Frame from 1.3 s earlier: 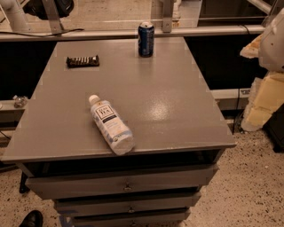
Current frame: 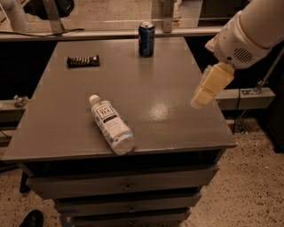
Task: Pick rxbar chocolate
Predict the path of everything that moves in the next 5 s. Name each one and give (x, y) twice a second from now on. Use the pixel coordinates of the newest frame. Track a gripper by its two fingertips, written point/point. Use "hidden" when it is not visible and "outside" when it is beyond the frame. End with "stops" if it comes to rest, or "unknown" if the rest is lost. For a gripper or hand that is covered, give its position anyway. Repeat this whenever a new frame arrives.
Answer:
robot gripper: (195, 105)/(207, 46) (175, 98)/(193, 45) (156, 90)/(180, 43) (140, 88)/(166, 44) (128, 86)/(155, 46) (116, 84)/(145, 47) (106, 79)/(134, 48) (96, 74)/(124, 46) (91, 72)/(118, 46) (87, 71)/(114, 47) (83, 70)/(110, 47)

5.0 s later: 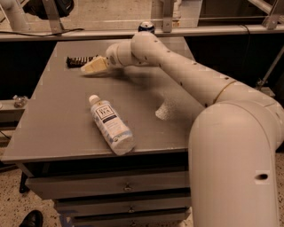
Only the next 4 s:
black rxbar chocolate bar: (83, 62) (83, 62) (83, 62) (84, 61) (86, 60) (89, 57) (99, 54) (110, 56) (126, 67)
robot gripper: (83, 70)/(110, 47) (80, 69)/(106, 49) (79, 69)/(102, 51) (82, 66)/(98, 53) (85, 64)/(93, 55) (89, 59)/(92, 55) (99, 55)/(101, 51) (111, 56)/(113, 53) (127, 67)/(130, 62)

